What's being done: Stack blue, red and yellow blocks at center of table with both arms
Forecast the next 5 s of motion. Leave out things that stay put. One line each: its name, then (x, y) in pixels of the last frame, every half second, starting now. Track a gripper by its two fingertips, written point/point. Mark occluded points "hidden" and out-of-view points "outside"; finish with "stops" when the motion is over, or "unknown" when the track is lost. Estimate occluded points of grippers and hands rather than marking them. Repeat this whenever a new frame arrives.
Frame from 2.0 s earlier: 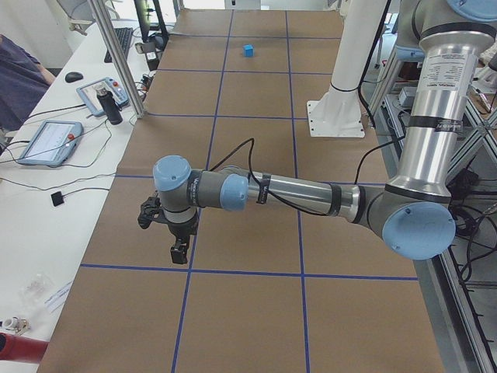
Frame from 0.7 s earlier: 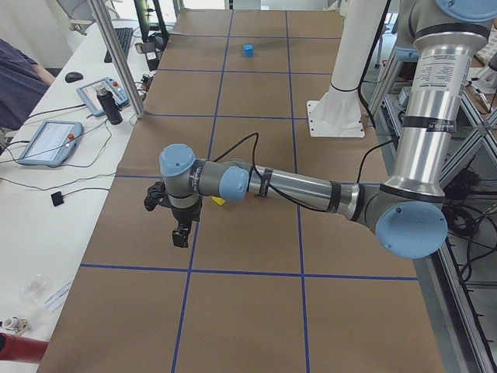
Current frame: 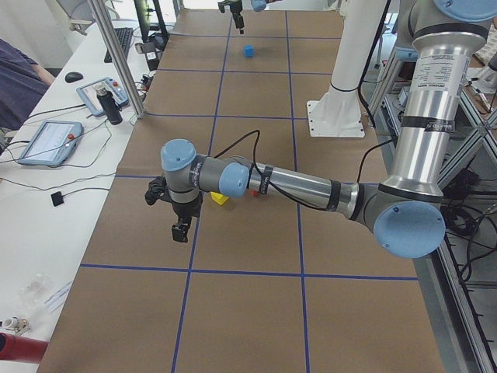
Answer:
blue block: (248, 51) (248, 51) (248, 51) (248, 51) (236, 52) (223, 53) (219, 72) (221, 104) (222, 110) stops
robot's right gripper: (243, 36)/(239, 31) (248, 46)/(244, 40) (251, 51)/(247, 45) (253, 54)/(249, 48) (250, 52)/(247, 49) (230, 52)/(229, 48) (218, 80)/(219, 75) (225, 109)/(225, 103) (227, 116)/(227, 109) (227, 116)/(227, 110) (226, 116)/(226, 106)

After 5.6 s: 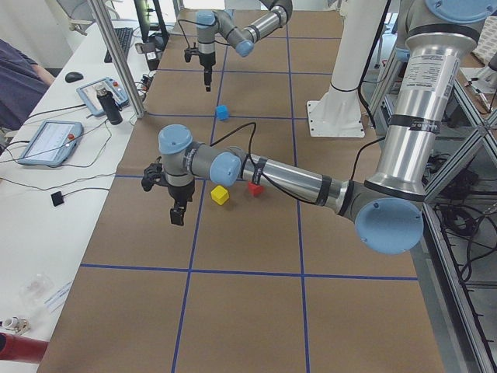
red block: (256, 187) (256, 187) (256, 187) (256, 187) (256, 187) (256, 187) (254, 186) (247, 163) (238, 133) (229, 105) (225, 105)
robot's left gripper: (181, 222)/(189, 200) (206, 185)/(202, 166) (236, 184)/(227, 166) (251, 182)/(242, 166) (257, 187)/(248, 172) (258, 192)/(250, 177) (257, 191)/(251, 181) (256, 177)/(252, 168) (244, 131)/(242, 124) (228, 108)/(228, 102) (222, 107)/(221, 100)
robot's right gripper: (209, 91)/(210, 83) (200, 71)/(201, 64) (200, 69)/(201, 62) (201, 70)/(202, 62) (201, 70)/(202, 62) (201, 70)/(203, 62) (202, 70)/(203, 62) (202, 70)/(204, 62) (203, 70)/(204, 62) (203, 69)/(204, 62) (203, 62)/(203, 55)

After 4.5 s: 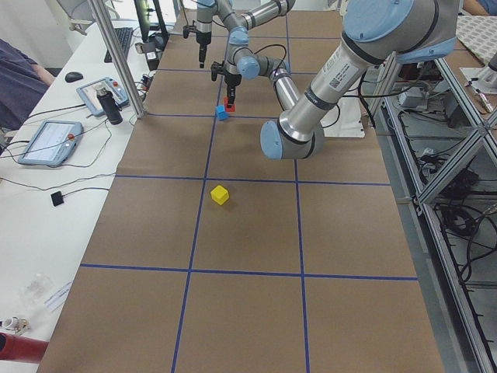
red block: (229, 105) (225, 105) (221, 104) (217, 104) (219, 104) (220, 104) (220, 105) (221, 105) (221, 105) (221, 105) hidden
robot's left gripper: (229, 109)/(229, 102) (222, 107)/(222, 101) (217, 106)/(216, 100) (218, 107)/(216, 101) (220, 108)/(218, 102) (220, 107)/(218, 101) (220, 107)/(218, 101) (221, 108)/(218, 102) (221, 107)/(217, 97) (216, 101)/(213, 90) (212, 140)/(210, 126)
robot's right gripper: (203, 70)/(204, 62) (203, 63)/(203, 55) (204, 52)/(203, 45) stops

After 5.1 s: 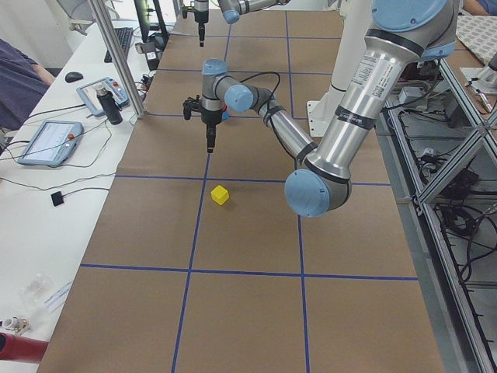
yellow block: (220, 195) (220, 195) (220, 195) (220, 195) (220, 195) (220, 195) (220, 194) (217, 177) (215, 160) (212, 132) (212, 107)
robot's left gripper: (210, 151)/(210, 137) (206, 175)/(216, 161) (210, 184)/(222, 170) (211, 193)/(223, 180) (212, 198)/(224, 184) (211, 202)/(223, 187) (213, 201)/(224, 187) (220, 197)/(227, 187) (216, 179)/(222, 170) (209, 136)/(212, 127) (215, 103)/(214, 95)

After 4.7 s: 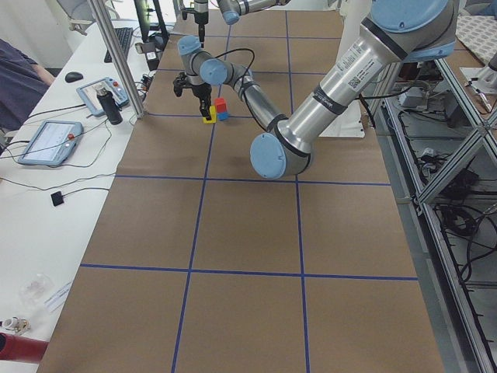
yellow block: (210, 115) (213, 100) (217, 87) (218, 95) stops
robot's left gripper: (210, 120)/(211, 111) (217, 93)/(215, 86) (219, 92)/(216, 86) (221, 99)/(219, 93) (223, 100)/(220, 94) (222, 101)/(220, 95) (222, 101)/(219, 95) (221, 100)/(219, 94) (220, 101)/(217, 91) (218, 97)/(214, 86) (217, 102)/(216, 89)
robot's right gripper: (203, 49)/(203, 43) (202, 49)/(202, 43) (203, 49)/(202, 43) (203, 50)/(203, 43) (203, 49)/(203, 43) (203, 49)/(203, 42) (203, 49)/(203, 43) (204, 49)/(203, 43) (204, 49)/(204, 43) (203, 48)/(203, 41) (205, 39)/(206, 33)

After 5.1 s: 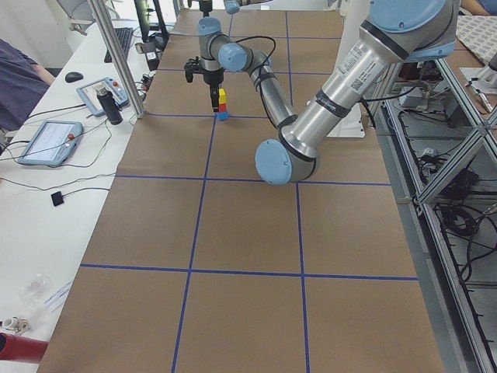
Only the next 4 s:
robot's left gripper: (216, 113)/(216, 99) (195, 174)/(201, 157) (178, 239)/(189, 214) (194, 276)/(205, 249) (193, 280)/(201, 253) (192, 275)/(200, 248) stops
robot's right gripper: (208, 37)/(208, 30) (221, 22)/(221, 16) (228, 17)/(228, 11) (232, 16)/(233, 11) (234, 15)/(235, 9) (231, 8)/(233, 3) stops

